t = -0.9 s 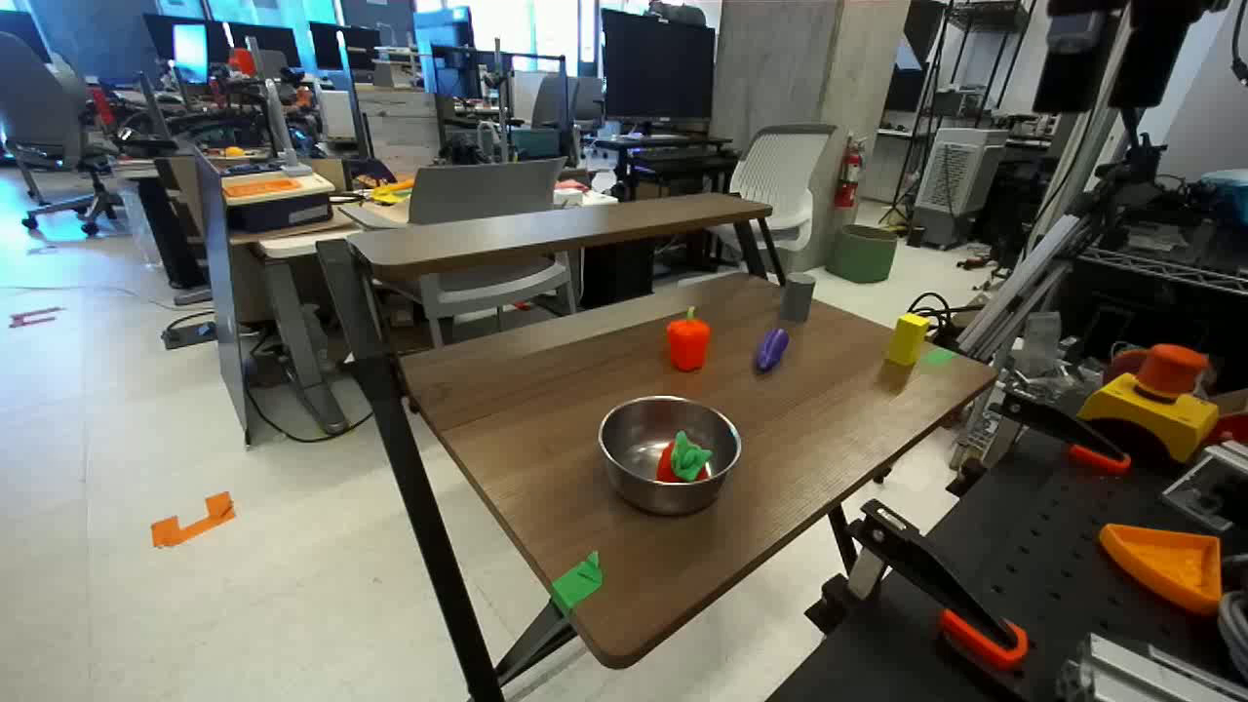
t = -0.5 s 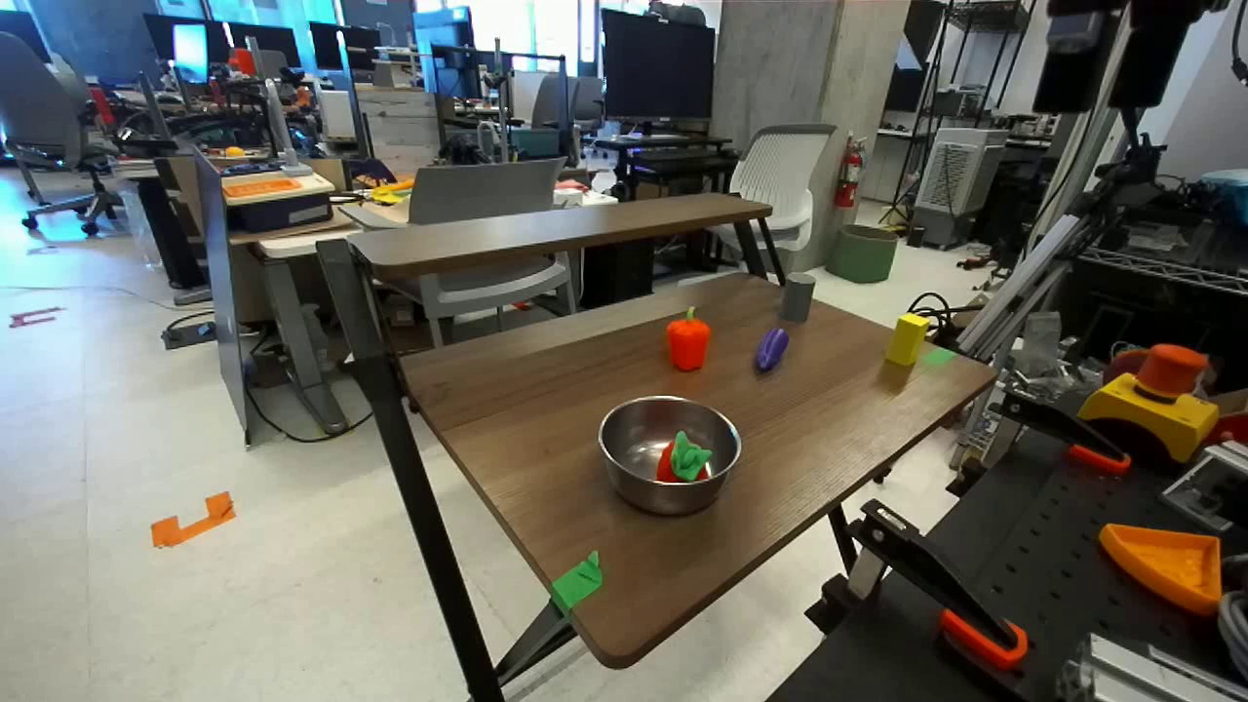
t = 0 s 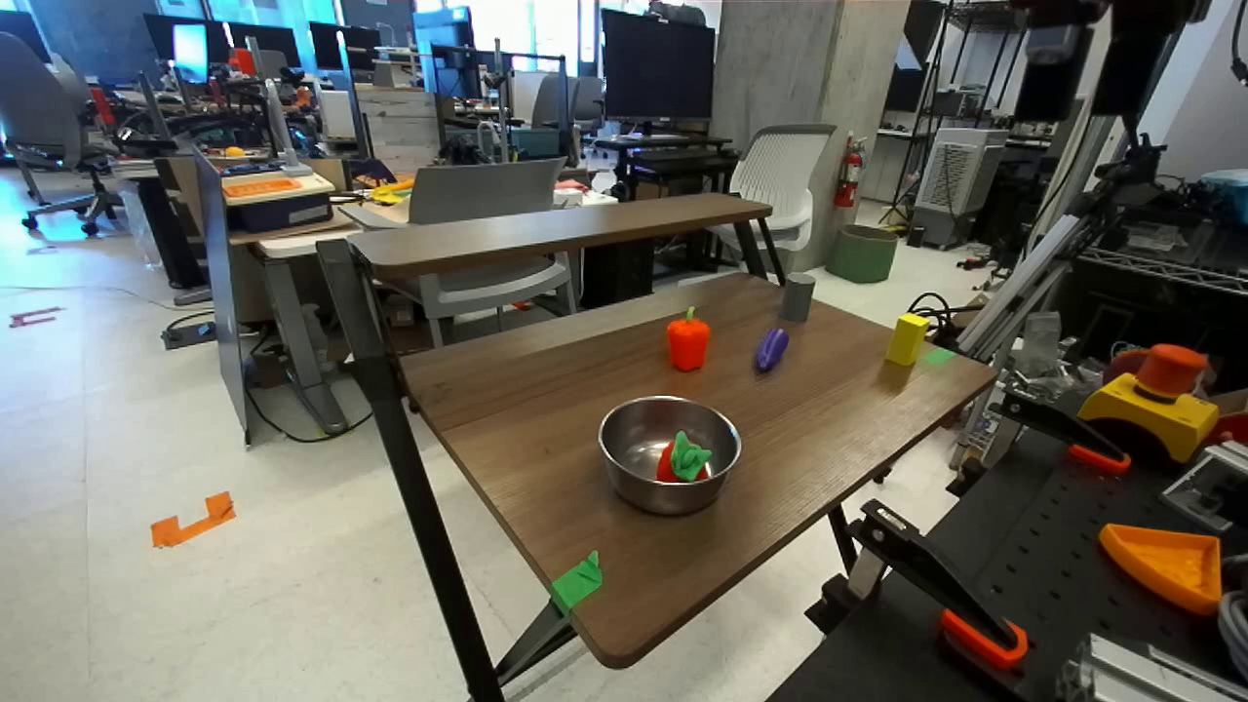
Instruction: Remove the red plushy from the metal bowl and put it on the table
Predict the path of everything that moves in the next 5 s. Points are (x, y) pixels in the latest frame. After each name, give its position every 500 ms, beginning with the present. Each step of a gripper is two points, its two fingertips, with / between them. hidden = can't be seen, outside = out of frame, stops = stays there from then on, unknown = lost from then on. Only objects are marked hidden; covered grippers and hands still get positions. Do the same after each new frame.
gripper: (1113, 111)/(1044, 119) (945, 167)/(867, 179) (805, 251)/(729, 274) (725, 339)/(652, 376) (681, 386)/(609, 432) (675, 408)/(605, 458) (674, 405)/(603, 455) (685, 398)/(610, 442) (708, 410)/(638, 451) (697, 436)/(668, 454) (695, 456)/(693, 457)

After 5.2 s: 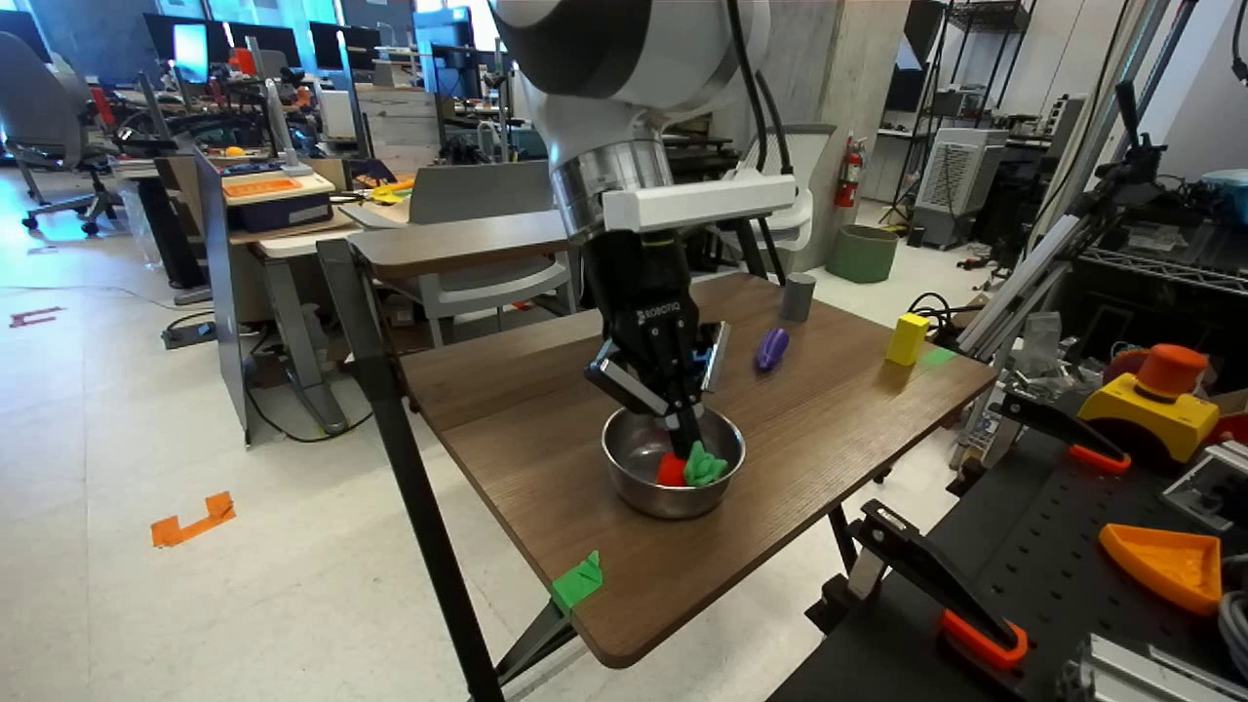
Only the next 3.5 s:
red plush strawberry with green leaves: (686, 468) (665, 411) (698, 341) (671, 296) (607, 331) (572, 384) stops
gripper: (692, 451)/(690, 452) (668, 384)/(666, 385) (705, 317)/(704, 317) (677, 261)/(676, 261) (609, 317)/(608, 317) (572, 368)/(571, 368) (573, 343)/(535, 362) (558, 282)/(477, 314)

